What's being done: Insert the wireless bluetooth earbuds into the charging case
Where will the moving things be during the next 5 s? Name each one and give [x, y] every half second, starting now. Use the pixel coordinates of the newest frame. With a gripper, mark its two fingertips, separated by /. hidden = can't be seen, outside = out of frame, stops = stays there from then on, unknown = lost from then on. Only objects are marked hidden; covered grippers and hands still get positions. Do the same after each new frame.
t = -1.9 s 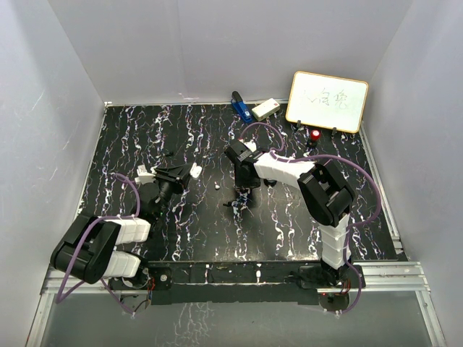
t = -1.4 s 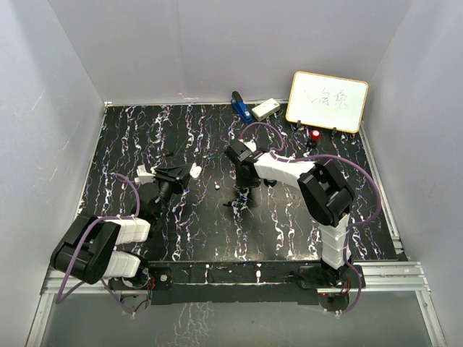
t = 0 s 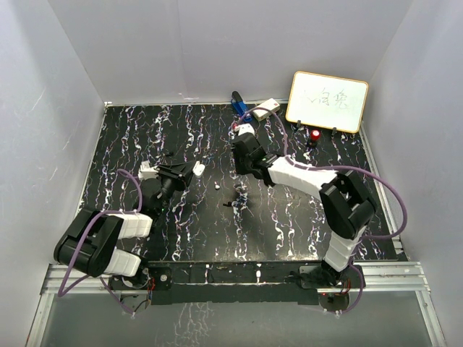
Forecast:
white charging case: [198, 168] [200, 168] [200, 168] [200, 168] [204, 165] [211, 160] [208, 158] stops
white earbud: hidden hidden hidden hidden hidden [222, 147] [219, 144] [216, 145] [214, 147] stops
robot's left gripper: [195, 164]/[195, 161] [197, 163]/[197, 160] [197, 164]/[197, 160] [197, 164]/[197, 161] [204, 156]/[203, 153] [209, 156]/[209, 152] [206, 154]/[205, 150] stops
robot's right gripper: [238, 167]/[242, 166] [233, 158]/[237, 157] [233, 155]/[237, 154] [233, 154]/[237, 153] [230, 151]/[233, 149] [221, 147]/[225, 145] [218, 145]/[221, 142] [214, 147]/[217, 143] [212, 148]/[214, 145] stops

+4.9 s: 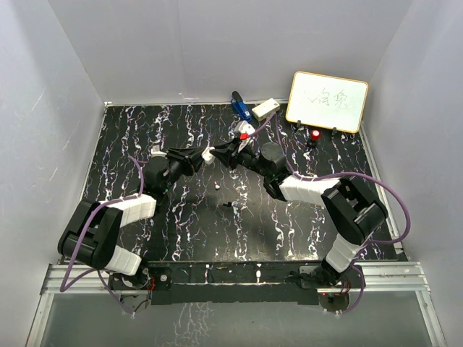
robot's right gripper: [210, 150]/[212, 147] [210, 151]/[212, 148] [209, 151]/[211, 148] [209, 151]/[211, 148] [209, 153]/[211, 150] [209, 153]/[211, 150] [208, 157]/[213, 150] [209, 145]/[220, 134] [210, 146]/[223, 137] [210, 151]/[223, 142] [209, 151]/[222, 142]

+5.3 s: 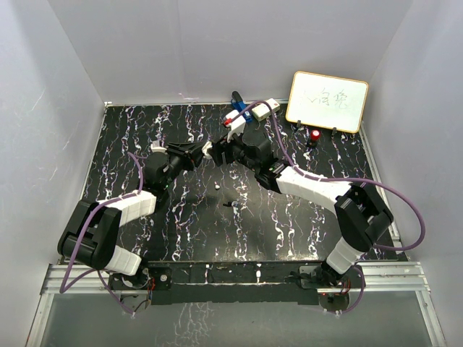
white charging case: [208, 150] [208, 150] [207, 149] [207, 149] [208, 151] [186, 150] [183, 155] stops
robot's left gripper: [207, 145]/[206, 141] [207, 145]/[206, 141] [207, 144]/[206, 141] [207, 144]/[206, 140] [205, 146]/[204, 143] [182, 145]/[181, 142] [179, 151]/[178, 147] stops
robot's right gripper: [208, 149]/[222, 140] [208, 146]/[222, 138] [205, 146]/[221, 136] [204, 140]/[220, 130] [215, 133]/[233, 125] [222, 160]/[236, 154] [211, 187]/[225, 179] [211, 187]/[225, 178] [212, 190]/[226, 180] [219, 183]/[234, 174] [231, 173]/[247, 166]

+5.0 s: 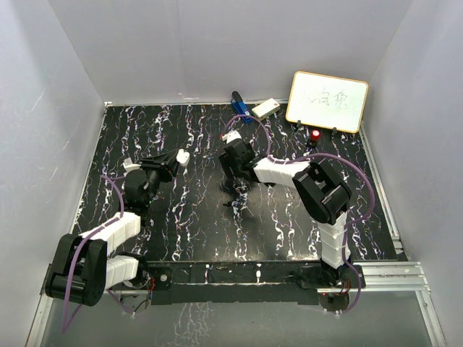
robot's right gripper: [232, 173]/[248, 165] [234, 169]/[250, 162] [230, 155]/[247, 149] [234, 164]/[250, 157] [234, 166]/[250, 159] [235, 170]/[251, 164] [235, 174]/[250, 167] [234, 173]/[243, 168] [235, 171]/[241, 168] stops

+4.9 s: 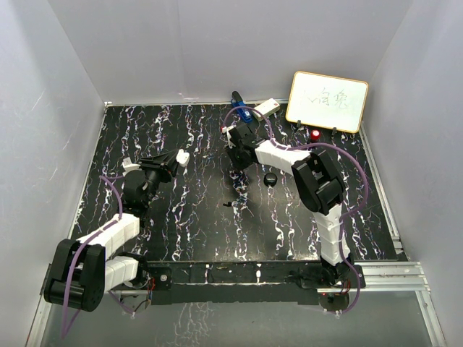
white charging case: [183, 158] [185, 154] [196, 147] [205, 144] [208, 146] stops
robot's left gripper: [179, 153]/[177, 149] [181, 150]/[180, 146] [194, 140]/[192, 136] [204, 140]/[203, 136] [207, 142]/[206, 138] stops
robot's right gripper: [236, 170]/[238, 168] [230, 153]/[233, 152] [218, 138]/[220, 136] [208, 141]/[210, 137] [207, 141]/[208, 138] stops

